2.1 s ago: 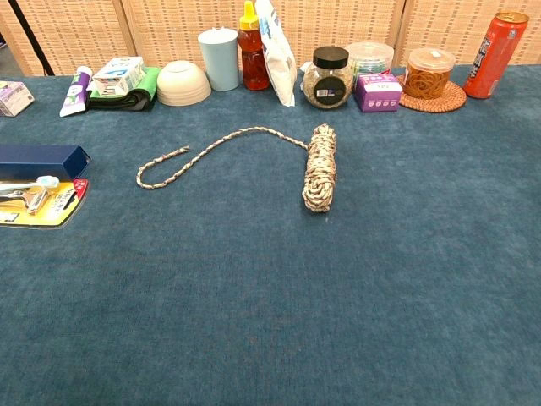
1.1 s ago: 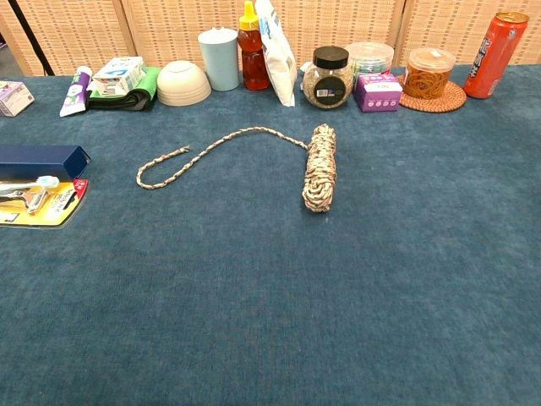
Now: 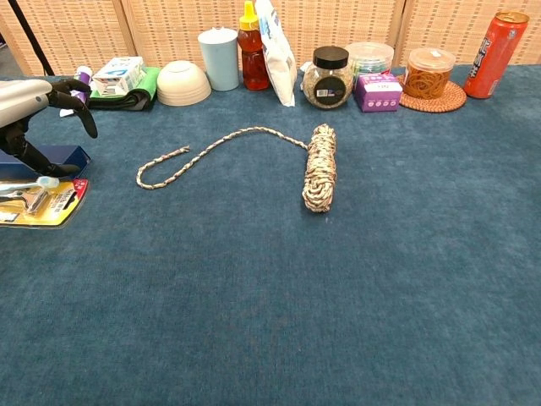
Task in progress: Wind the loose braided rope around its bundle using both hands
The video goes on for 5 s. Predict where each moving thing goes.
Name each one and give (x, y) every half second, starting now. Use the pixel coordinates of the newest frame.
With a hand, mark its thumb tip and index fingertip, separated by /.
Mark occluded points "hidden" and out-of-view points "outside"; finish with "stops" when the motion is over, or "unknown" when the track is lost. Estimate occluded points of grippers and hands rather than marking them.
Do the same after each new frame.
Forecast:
left robot hand: (79, 169)/(95, 136) (108, 177)/(120, 155) (128, 184)/(138, 166) (143, 190)/(151, 175) (145, 193)/(151, 181) (145, 194)/(150, 184) (143, 190)/(145, 183) (130, 172)/(132, 166) (101, 137)/(102, 131) (71, 116)/(73, 110) (53, 119)/(56, 113)
right robot hand: outside outside outside outside outside outside outside outside outside (463, 172)/(392, 74) (404, 174)/(329, 102)

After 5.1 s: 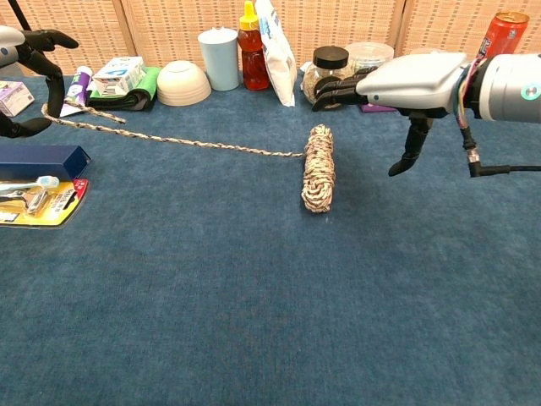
braided rope bundle with loose end: (312, 164) (312, 165) (315, 166) (318, 168) (317, 158) (320, 136) (327, 110) (334, 99) (327, 124) (318, 147) (313, 176)
left robot hand: (50, 121)/(53, 115) (53, 132)/(57, 127) (56, 136)/(59, 131) (55, 131)/(58, 126) (56, 127)/(58, 122) (63, 97)/(65, 91) (75, 82)/(77, 75) (86, 92)/(89, 85) outside outside outside
right robot hand: (390, 174)/(314, 108) (371, 177)/(293, 129) (358, 180)/(295, 146) (347, 180)/(313, 163) (338, 164)/(320, 155) (335, 144)/(332, 145) (339, 119)/(347, 128) (344, 108)/(354, 116) (333, 133)/(343, 141) (324, 158)/(334, 166) (322, 190)/(334, 196)

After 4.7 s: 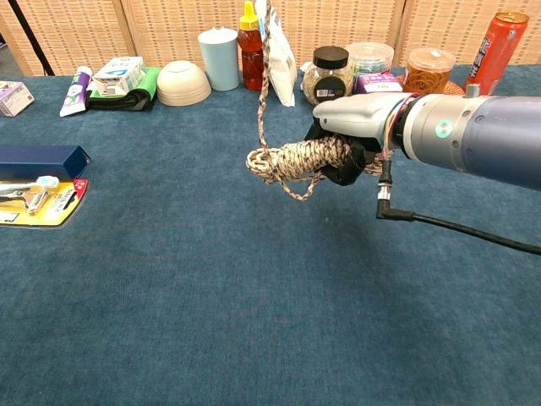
braided rope bundle with loose end: (315, 156) (311, 190) (292, 182) (277, 128) (277, 91) (289, 63) (314, 61) (341, 65) (356, 71) (350, 87) (321, 115)
left robot hand: outside outside outside (194, 24)/(195, 16) (182, 63)/(187, 54) (181, 97)/(183, 89) (178, 112)/(180, 106) (170, 117)/(172, 111) (167, 119)/(170, 113) (186, 91)/(190, 83) outside
right robot hand: (322, 169)/(332, 177) (322, 204)/(336, 209) (304, 201)/(324, 216) (285, 150)/(306, 177) (277, 109)/(294, 140) (284, 75)/(294, 104) (306, 69)/(314, 92) (334, 74)/(342, 92) (351, 84)/(360, 98) (346, 101)/(355, 115) (317, 131)/(329, 148)

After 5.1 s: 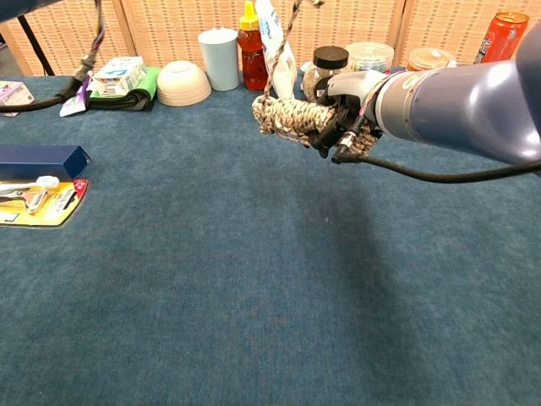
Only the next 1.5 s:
braided rope bundle with loose end: (314, 121) (293, 143) (292, 130) (295, 123)
left robot hand: outside outside (270, 63)/(276, 52) (266, 60)/(264, 21)
right robot hand: (311, 138)/(324, 156) (292, 158)/(308, 180) (289, 145)/(305, 170) (293, 137)/(309, 163)

